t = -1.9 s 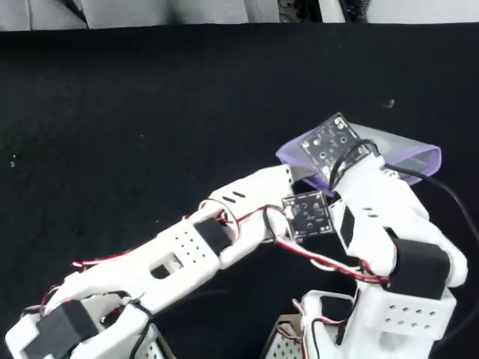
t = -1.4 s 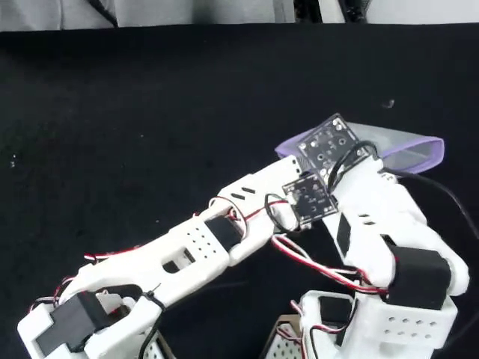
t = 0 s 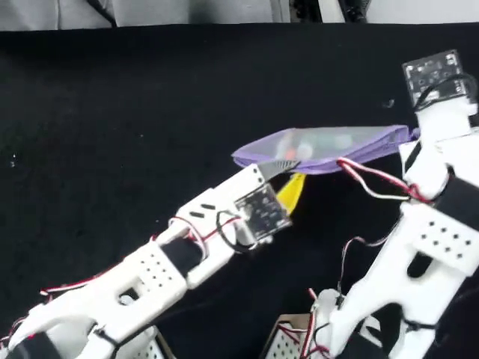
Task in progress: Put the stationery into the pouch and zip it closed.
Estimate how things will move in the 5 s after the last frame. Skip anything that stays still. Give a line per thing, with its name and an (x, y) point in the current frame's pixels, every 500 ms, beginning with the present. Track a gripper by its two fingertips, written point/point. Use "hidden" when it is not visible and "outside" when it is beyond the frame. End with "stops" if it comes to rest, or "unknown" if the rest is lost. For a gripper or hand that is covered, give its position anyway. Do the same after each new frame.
translucent purple zipper pouch: (325, 150) (316, 143) (306, 137) (300, 133) (300, 133) (301, 138) (305, 144) (312, 153) (319, 161) (304, 160) (299, 165)
left gripper: (300, 162)/(305, 172) (283, 158)/(290, 167) (267, 155)/(274, 163) (256, 152)/(264, 160) (256, 152)/(264, 160) (257, 153)/(264, 162) (255, 154)/(264, 165) (249, 157)/(260, 172) (242, 159)/(257, 178) (236, 166)/(248, 191) (234, 169)/(244, 197)
right gripper: (421, 129)/(430, 126) (418, 117)/(441, 115) (415, 106)/(453, 104) (394, 107)/(440, 107) (360, 123)/(402, 125) (386, 122)/(406, 124) (400, 121)/(407, 121) (396, 117)/(404, 118) (393, 114)/(401, 115) (361, 119)/(370, 118) (346, 139)/(398, 137)

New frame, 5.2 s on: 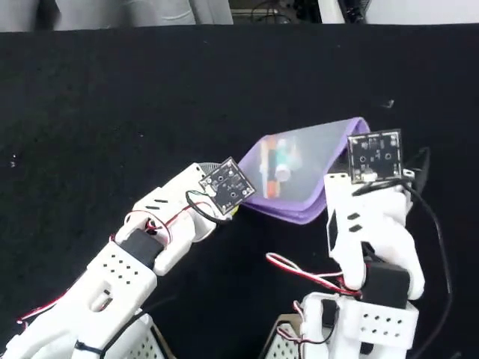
translucent purple zipper pouch: (301, 169) (296, 169) (292, 168) (280, 176) (275, 184) (275, 194) (275, 203) stops
left gripper: (234, 169)/(244, 197) (230, 168)/(242, 194) (227, 168)/(241, 191) (220, 164)/(237, 183) (200, 159)/(218, 173) (172, 153)/(189, 163) (144, 148)/(161, 153) (113, 163)/(129, 166) (80, 194)/(94, 194) (55, 219)/(66, 218) (58, 223)/(69, 221)
right gripper: (346, 150)/(427, 148) (335, 150)/(403, 144) (325, 150)/(379, 139) (323, 138)/(370, 107) (338, 139)/(377, 107) (366, 148)/(393, 129) (393, 157)/(410, 151) (408, 185)/(419, 185) (415, 224)/(425, 227) (419, 257)/(427, 263) (414, 263)/(422, 268)

